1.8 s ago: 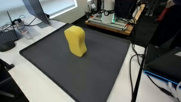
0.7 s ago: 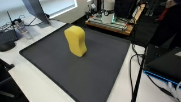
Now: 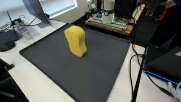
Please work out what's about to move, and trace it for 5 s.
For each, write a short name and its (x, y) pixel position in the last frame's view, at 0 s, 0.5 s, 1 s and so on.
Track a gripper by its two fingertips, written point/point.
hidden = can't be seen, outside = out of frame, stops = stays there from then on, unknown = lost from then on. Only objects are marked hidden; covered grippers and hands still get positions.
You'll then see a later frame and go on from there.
gripper: outside (89, 2)/outside (90, 2)/outside (80, 10)/(87, 8) (77, 19)/(80, 16) (76, 22)/(77, 18) (78, 29)/(78, 26) (76, 28)/(78, 27) (78, 21)/(83, 19) (81, 15)/(89, 16) (82, 15)/(89, 16)

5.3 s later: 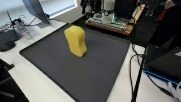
gripper: (83, 14)/(91, 17) (92, 7)/(102, 12) outside/(106, 5) outside/(106, 7) outside/(94, 7) outside/(82, 3) outside/(74, 3) (55, 6)/(71, 11) (56, 16)/(68, 21) (56, 23)/(62, 27) (48, 27)/(50, 31)

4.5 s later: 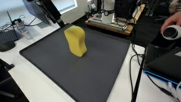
gripper: (56, 23)/(63, 27) (48, 27)/(50, 31) (48, 29)/(49, 33) (51, 22)/(50, 25) (63, 21)/(61, 22) (74, 20)/(71, 20) (77, 11)/(76, 9) (78, 8)/(77, 6) (75, 6)/(72, 2) (74, 5)/(71, 2) (77, 12)/(72, 16)

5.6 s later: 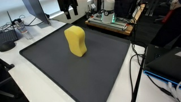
gripper: (76, 15)/(69, 19) (76, 21)/(69, 25) (76, 26)/(69, 32) (76, 28)/(68, 34) (75, 30)/(69, 35) (73, 32)/(71, 34) (72, 33)/(71, 33) (72, 33)/(71, 33) (74, 30)/(69, 35) (76, 28)/(67, 34) (75, 27)/(67, 32)

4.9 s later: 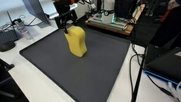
gripper: (75, 27)/(67, 33) (74, 19)/(66, 24) (72, 7)/(64, 11) (75, 9)/(72, 12) (79, 18)/(77, 19) (77, 19)/(76, 18) (76, 14)/(76, 13) outside outside outside outside/(54, 5)

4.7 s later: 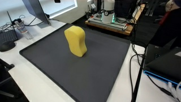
gripper: outside/(56, 2) (50, 1)/(53, 13) (58, 14)/(61, 27) (60, 18)/(60, 30) (52, 23)/(47, 32) (49, 27)/(42, 34) (50, 28)/(42, 33) (55, 27)/(46, 30) (63, 27)/(55, 29) (72, 29)/(67, 28) (78, 25)/(75, 22)

